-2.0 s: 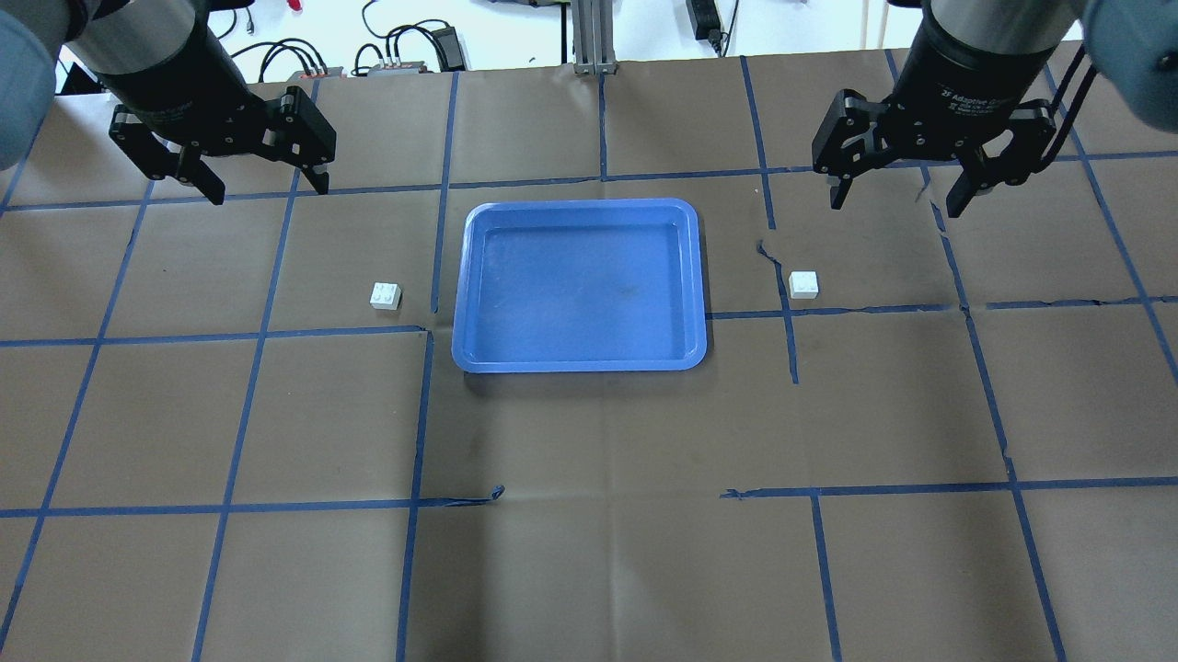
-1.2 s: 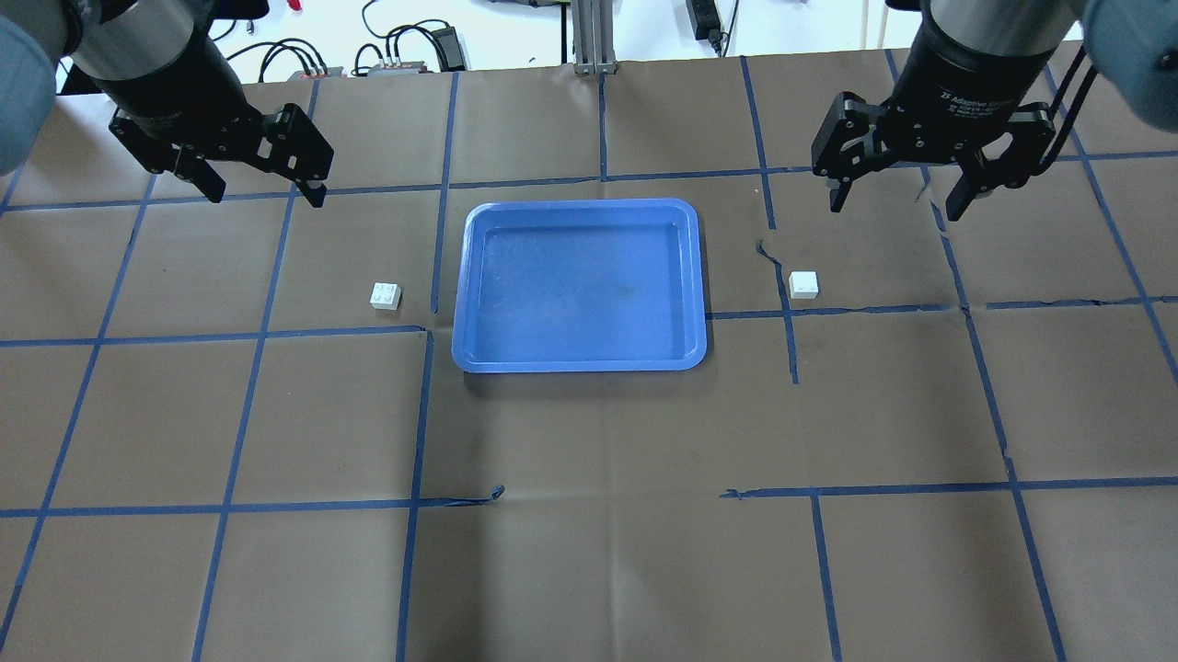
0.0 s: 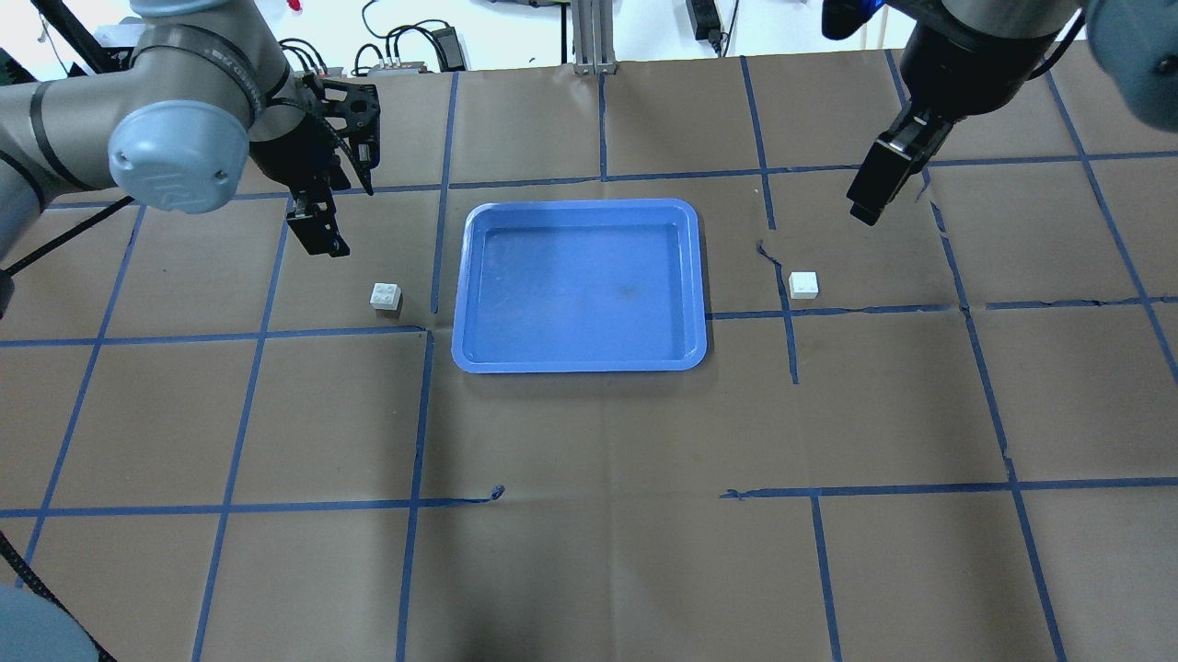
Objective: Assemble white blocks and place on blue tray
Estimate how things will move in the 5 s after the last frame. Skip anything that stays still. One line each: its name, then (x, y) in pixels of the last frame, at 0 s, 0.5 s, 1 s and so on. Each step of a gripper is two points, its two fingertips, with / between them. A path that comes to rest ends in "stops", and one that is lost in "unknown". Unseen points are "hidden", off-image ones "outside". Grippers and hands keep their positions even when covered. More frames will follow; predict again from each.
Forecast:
small white block: (385, 296) (385, 296) (385, 296) (385, 296) (385, 294) (390, 283) (425, 270) (512, 274) (565, 292) stops
robot's left gripper: (341, 191)/(341, 251) (371, 215)/(364, 270) (368, 247)/(360, 299) (378, 268)/(370, 316) (384, 276)/(375, 313) (380, 277)/(375, 297) (420, 250)/(415, 271) (513, 256)/(510, 278) (556, 281)/(555, 302) (560, 276)/(559, 306) (532, 218)/(532, 277)
robot's right gripper: (862, 215)/(918, 152) (886, 219)/(880, 143) (892, 221)/(877, 156) (864, 248)/(849, 190) (836, 284)/(824, 226) (833, 309)/(819, 253) (826, 326)/(812, 271) (825, 322)/(812, 267) (823, 318)/(811, 267) (815, 305)/(810, 283) (816, 300)/(812, 279)

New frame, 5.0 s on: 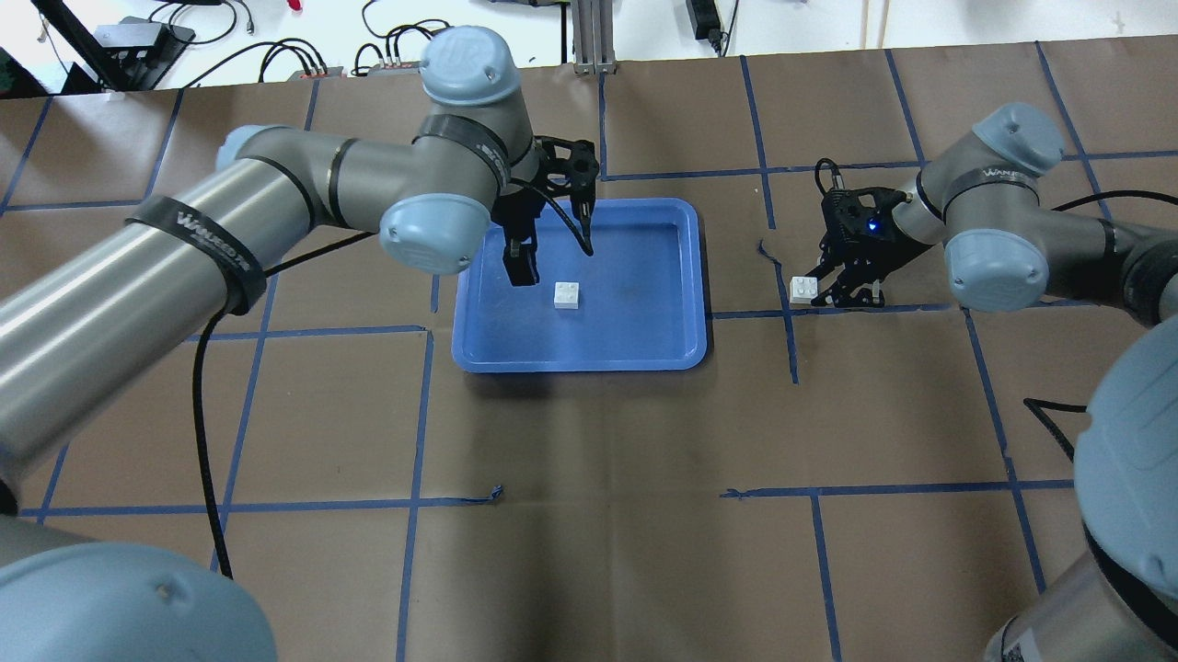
small white block: (804, 289) (811, 256) (784, 244) (719, 254) (653, 267) (615, 278) (606, 283) (599, 289) (595, 296) stops
robot's left gripper: (532, 218)/(532, 277) (467, 168)/(472, 234) (380, 172)/(420, 235) (277, 137)/(361, 171) (256, 150)/(350, 160) (258, 144)/(353, 150) (255, 154)/(351, 157) (254, 164)/(351, 167) stops
robot's right gripper: (816, 300)/(812, 279) (826, 266)/(821, 244) (804, 255)/(796, 232) (733, 265)/(728, 243) (665, 278)/(663, 256) (626, 291)/(625, 269) (617, 295)/(615, 273) (609, 302)/(607, 280) (606, 307)/(604, 286) stops

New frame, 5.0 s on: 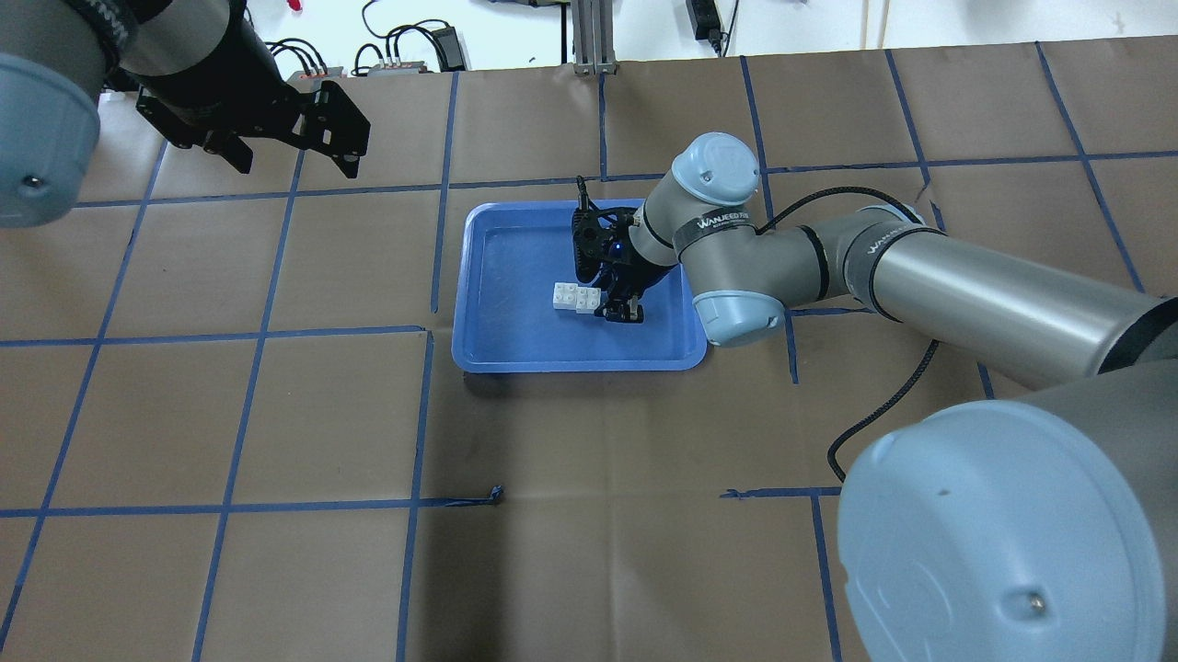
robot's right gripper: (601, 312)/(599, 290) (600, 310)/(598, 288) (599, 307)/(598, 285) (599, 307)/(598, 285) (596, 316)/(595, 277) (593, 323)/(593, 267) (602, 316)/(602, 259) (649, 304)/(652, 247) (748, 280)/(769, 224) (796, 233)/(858, 193) (829, 167)/(925, 157)

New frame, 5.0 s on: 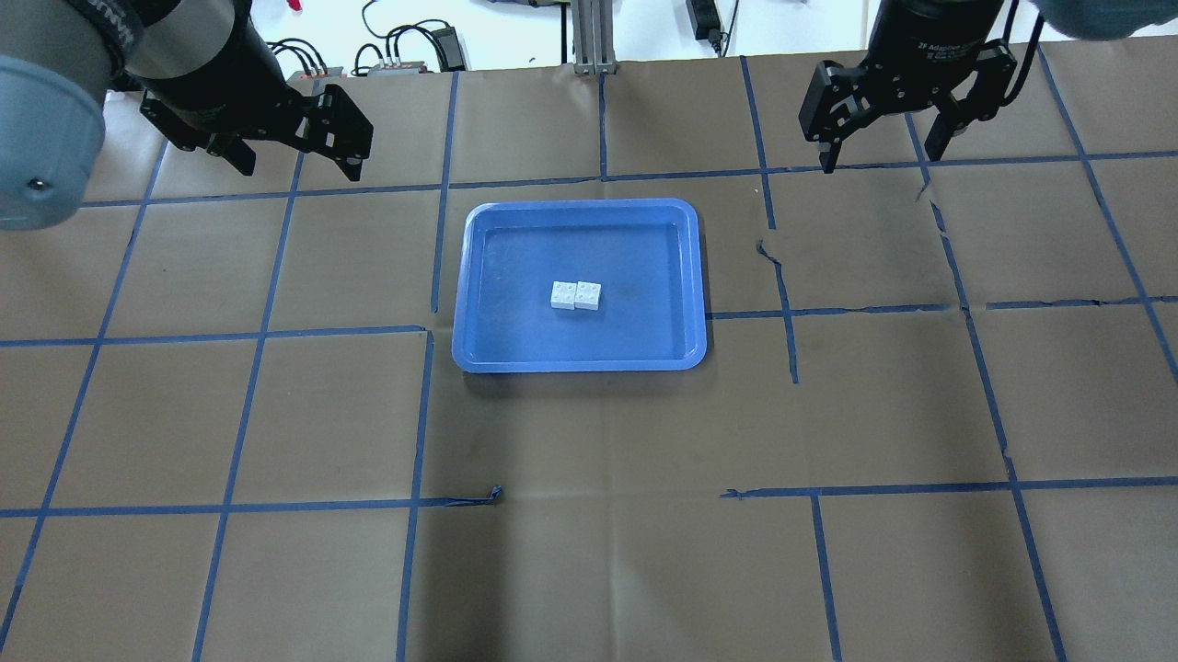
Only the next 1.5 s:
robot's right gripper: (829, 167)/(925, 157) (828, 149)/(933, 154) (832, 167)/(939, 173) (832, 191)/(939, 197)

